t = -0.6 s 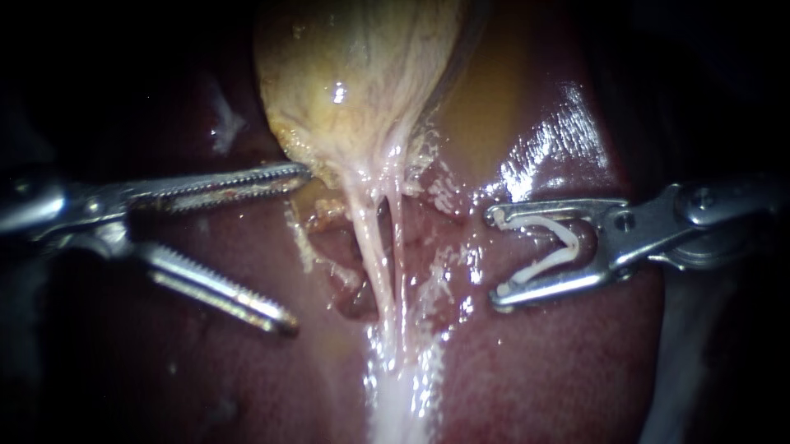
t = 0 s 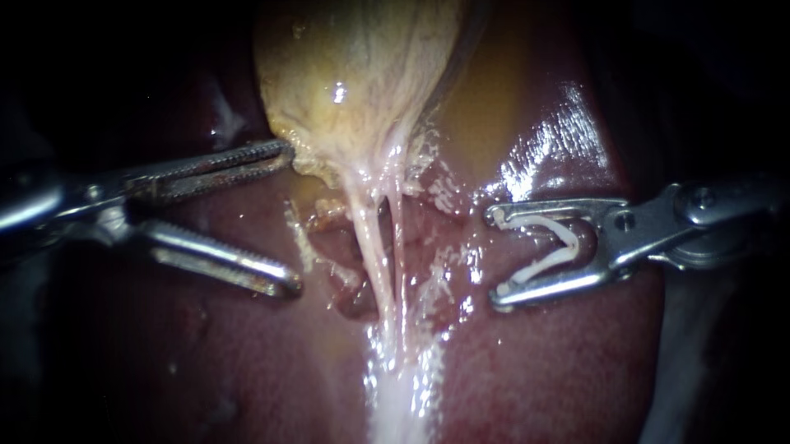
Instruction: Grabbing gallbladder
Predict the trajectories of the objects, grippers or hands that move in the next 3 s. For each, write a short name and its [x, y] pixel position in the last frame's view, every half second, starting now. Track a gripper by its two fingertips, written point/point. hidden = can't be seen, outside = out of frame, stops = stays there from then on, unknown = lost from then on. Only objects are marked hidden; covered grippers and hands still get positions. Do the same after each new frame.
left gripper: [291, 150]/[299, 286] [296, 145]/[316, 249] [300, 139]/[333, 212] [319, 150]/[339, 180] [323, 160]/[331, 170] [305, 173]/[312, 184] [298, 176]/[306, 188]

